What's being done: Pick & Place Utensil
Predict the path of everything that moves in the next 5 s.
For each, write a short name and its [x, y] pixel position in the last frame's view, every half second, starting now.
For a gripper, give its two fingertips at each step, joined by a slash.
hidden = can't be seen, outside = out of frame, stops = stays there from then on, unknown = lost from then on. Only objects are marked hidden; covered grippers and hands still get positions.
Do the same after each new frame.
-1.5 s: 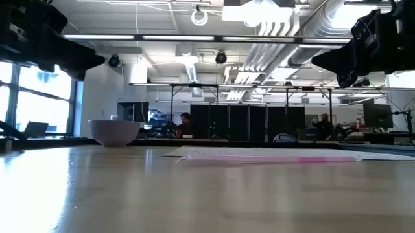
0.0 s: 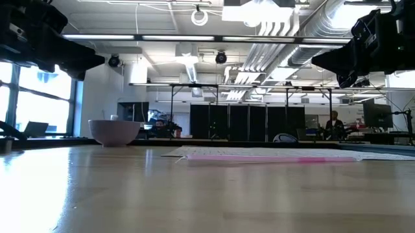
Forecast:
robot's left gripper: [103, 65]/[94, 59] [106, 54]/[98, 47] [117, 67]/[117, 62] [126, 93]/[132, 91] [141, 118]/[147, 117] [144, 114]/[150, 115] [133, 119]/[140, 120] [129, 123]/[136, 124] [127, 126]/[134, 126] [127, 126]/[134, 126] [132, 127]/[133, 127]

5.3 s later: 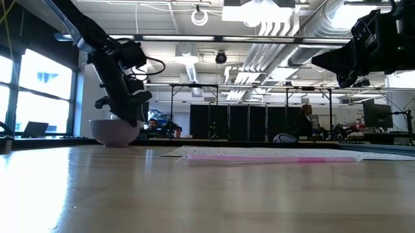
lavender bowl: [115, 133] [147, 115] [181, 100] [233, 111] [250, 116] [258, 121] [265, 130] [270, 134] [270, 135] stops
robot's left gripper: [136, 126]/[136, 126] [164, 103]/[164, 103] [195, 90]/[195, 90] [242, 102]/[242, 102] [261, 108]/[261, 108] [268, 110]/[268, 110] [273, 125]/[273, 125] [278, 121]/[279, 121] [273, 102]/[278, 101] [239, 109]/[242, 107] [236, 127]/[240, 126]
robot's right gripper: [312, 61]/[312, 61] [312, 61]/[312, 61] [312, 61]/[312, 61] [312, 62]/[312, 62] [312, 66]/[312, 66] [312, 69]/[312, 69] stops

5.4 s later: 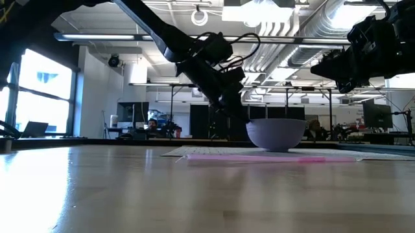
blue faceted drinking glass: hidden hidden hidden hidden hidden hidden hidden hidden hidden [2, 97] [42, 106]
robot's left gripper: [244, 122]/[248, 122] [249, 122]/[254, 121] [239, 98]/[244, 96] [201, 49]/[203, 43] [80, 10]/outside outside outside outside outside outside [81, 91]/[62, 85]

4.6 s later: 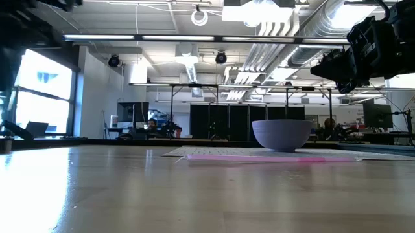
blue faceted drinking glass: [2, 97] [52, 109] [55, 109] [55, 109] [55, 109] [56, 109] [57, 108] [59, 108] [71, 108] [81, 108] [109, 102]
robot's left gripper: outside [93, 78]/[77, 71] [34, 15]/[13, 2] outside [5, 90]/outside [35, 124]/outside [57, 119]/[17, 120] [66, 108]/[30, 105] [79, 115]/[53, 108] [95, 129]/[78, 127] [113, 126]/[105, 124]

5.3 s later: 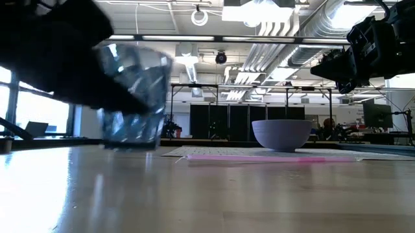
blue faceted drinking glass: [134, 96] [216, 72] [227, 104] [229, 110] [228, 116] [227, 121] [227, 123] [227, 123] [227, 123] [226, 123] [222, 121]
robot's left gripper: [147, 113]/[147, 111] [221, 83]/[236, 72] [225, 118]/[241, 113] [227, 121]/[245, 117] [227, 123]/[245, 119] [224, 129]/[240, 127] [222, 132]/[237, 133] [219, 135]/[233, 138] [217, 139]/[229, 142] [205, 137]/[215, 141] [194, 132]/[206, 139]
robot's right gripper: [311, 71]/[311, 71] [311, 72]/[311, 72] [311, 69]/[311, 69] [312, 36]/[312, 36] [308, 54]/[308, 55] [302, 62]/[296, 70] [298, 89]/[292, 96] [276, 101]/[274, 106] [249, 116]/[254, 120] [229, 118]/[232, 121] [227, 117]/[232, 122]

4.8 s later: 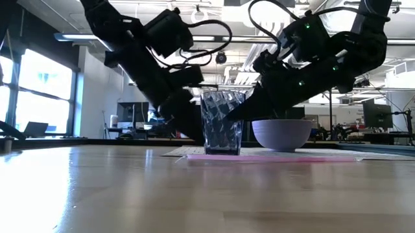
blue faceted drinking glass: [223, 122] [220, 118] [218, 120] [226, 121] [225, 115] [243, 104] [288, 83] [317, 91] [320, 114] [320, 121] [321, 124]
robot's left gripper: [195, 137]/[204, 143] [199, 129]/[211, 134] [195, 130]/[207, 136] [198, 127]/[211, 132] [196, 129]/[208, 134] [170, 138]/[180, 150] [168, 138]/[174, 150] [172, 137]/[180, 147] [174, 138]/[181, 147] [177, 138]/[184, 145] [177, 138]/[184, 144]
robot's right gripper: [228, 116]/[232, 120] [208, 117]/[215, 121] [209, 126]/[218, 130] [213, 118]/[222, 123] [211, 113]/[221, 120] [216, 83]/[231, 91] [277, 64]/[299, 64] [304, 93]/[329, 95] [305, 117]/[331, 119] [304, 122]/[330, 124] [306, 128]/[333, 129]

